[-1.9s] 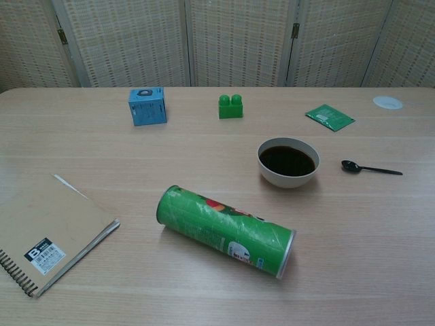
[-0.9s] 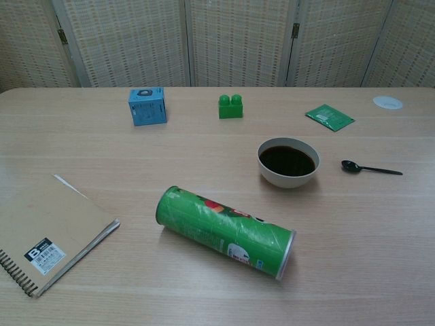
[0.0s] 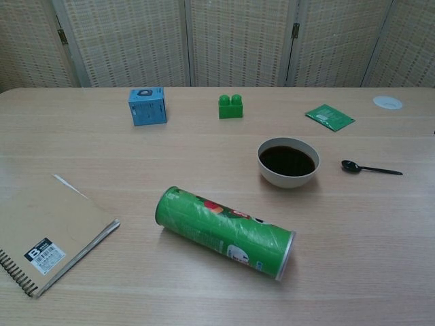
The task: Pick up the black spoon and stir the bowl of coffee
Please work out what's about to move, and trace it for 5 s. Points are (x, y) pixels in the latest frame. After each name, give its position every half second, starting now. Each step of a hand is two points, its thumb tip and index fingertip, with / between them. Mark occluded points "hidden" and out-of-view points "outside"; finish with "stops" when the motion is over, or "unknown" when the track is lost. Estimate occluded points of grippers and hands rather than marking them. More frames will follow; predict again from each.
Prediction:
black plastic spoon: (367, 168) (367, 168) (367, 168) (363, 167) (353, 161) (377, 170) (382, 175) (384, 183) (386, 194) (391, 198) (394, 199)
right robot hand: outside (404, 145)/(373, 151) (383, 152)/(357, 160) (369, 159)/(346, 165) (367, 167)/(344, 169) (403, 173)/(376, 179) (405, 177)/(378, 182) (412, 184)/(383, 189) (431, 179)/(401, 188) (424, 157)/(388, 163) (413, 146)/(373, 148)

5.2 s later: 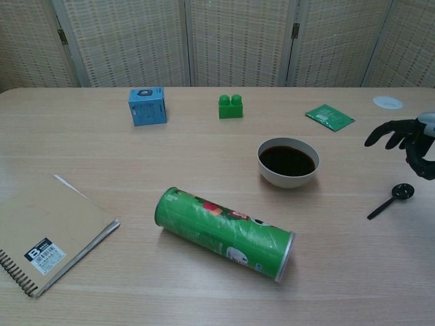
black plastic spoon: (394, 199) (394, 199) (394, 199) (394, 199) (394, 199) (394, 199) (395, 201) (397, 204) (398, 202) (406, 183) (376, 150)
right robot hand: (408, 144)/(366, 145) (392, 200)/(358, 128) (418, 204)/(370, 148) (406, 206)/(387, 188) (396, 219)/(379, 202) (389, 219)/(374, 206) (384, 217)/(374, 207) (380, 216)/(376, 209) (379, 212)/(377, 207) (385, 190)/(383, 184) (359, 148)/(357, 142)

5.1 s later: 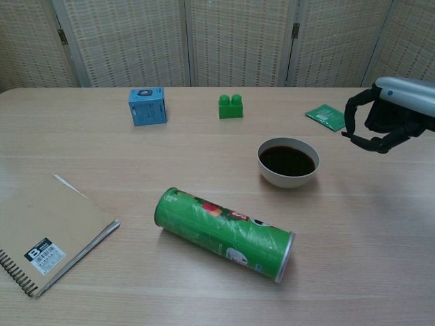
black plastic spoon: (368, 143) (300, 141) (272, 140) (261, 146) (273, 152) (273, 151) (270, 157) (285, 156) (279, 150) (275, 159) (295, 162)
right robot hand: (352, 139)/(350, 132) (287, 131)/(285, 126) (261, 128)/(260, 123) (251, 133)/(251, 129) (263, 140)/(262, 136) (261, 140)/(260, 135) (259, 146)/(259, 141) (274, 144)/(273, 139) (268, 138)/(267, 134) (265, 148)/(264, 144) (280, 156)/(281, 146)

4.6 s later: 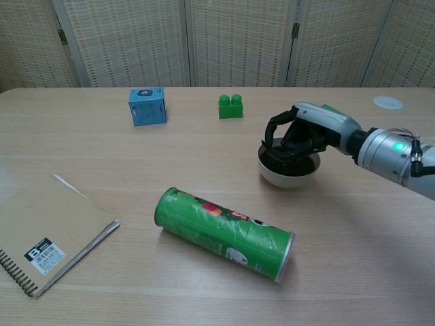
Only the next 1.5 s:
black plastic spoon: (279, 162) (299, 162) (293, 165) (288, 166)
right robot hand: (268, 151)/(268, 146) (283, 158)/(284, 146) (340, 139)/(328, 110) (385, 124)/(362, 81)

